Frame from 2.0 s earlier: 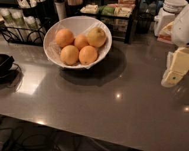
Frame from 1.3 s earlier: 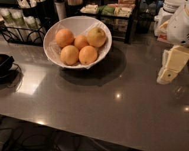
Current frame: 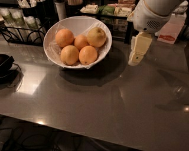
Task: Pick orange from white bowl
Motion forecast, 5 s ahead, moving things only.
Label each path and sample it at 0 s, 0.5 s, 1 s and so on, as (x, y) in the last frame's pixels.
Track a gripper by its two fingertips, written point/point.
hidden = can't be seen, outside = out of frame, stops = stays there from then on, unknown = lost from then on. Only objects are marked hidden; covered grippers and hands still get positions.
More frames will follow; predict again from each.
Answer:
robot gripper: (132, 64)/(128, 19) (120, 58)/(116, 16) (115, 55)/(110, 14) (112, 52)/(109, 11) (106, 49)/(105, 9) (106, 49)/(106, 9) (105, 46)/(105, 12) (104, 45)/(104, 14) (103, 43)/(102, 15) (102, 44)/(102, 15) (102, 45)/(102, 14)

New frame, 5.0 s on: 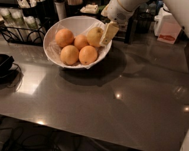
robot gripper: (102, 45)/(102, 14) (101, 45)/(101, 16) (100, 46)/(99, 21) (99, 46)/(97, 20) (97, 45)/(94, 17) (97, 46)/(93, 20) (97, 48)/(93, 24) (98, 51)/(95, 27) (99, 50)/(96, 28) (99, 49)/(96, 28) (98, 49)/(96, 28)

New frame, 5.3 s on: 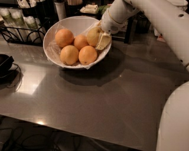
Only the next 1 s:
yellowish orange: (96, 37) (93, 33) (89, 27)
robot gripper: (98, 48)/(96, 28) (95, 46)/(93, 24) (93, 41)/(90, 17)

